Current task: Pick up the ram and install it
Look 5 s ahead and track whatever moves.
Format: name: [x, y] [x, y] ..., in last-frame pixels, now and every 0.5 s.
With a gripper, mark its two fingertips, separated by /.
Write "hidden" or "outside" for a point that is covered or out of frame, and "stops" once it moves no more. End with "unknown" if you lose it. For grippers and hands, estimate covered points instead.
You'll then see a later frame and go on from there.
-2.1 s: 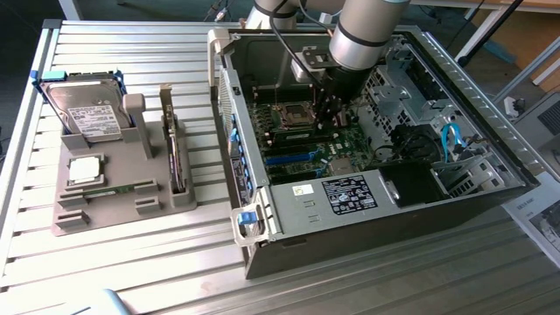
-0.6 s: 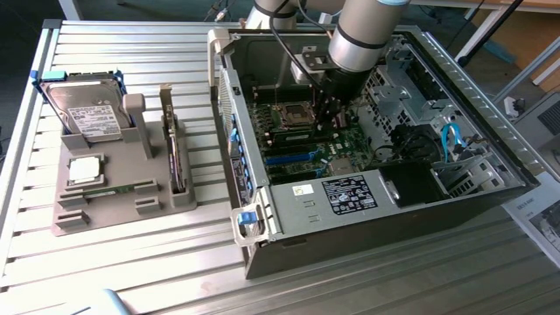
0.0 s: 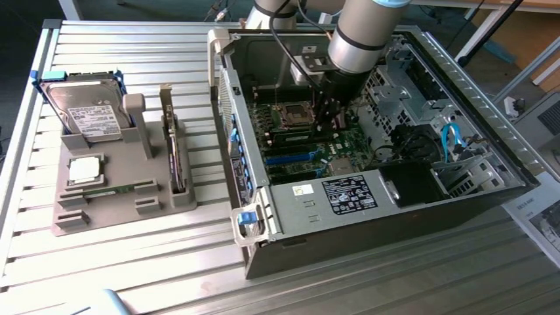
black robot gripper: [314, 135]/[313, 132] [314, 136]/[313, 133] [314, 136]/[313, 132] [315, 137]/[312, 130] [317, 132]/[314, 125] [319, 128]/[316, 121] [321, 123]/[318, 116] [325, 115]/[321, 108] [329, 106]/[325, 98] [333, 96]/[329, 88] [337, 88]/[333, 80]

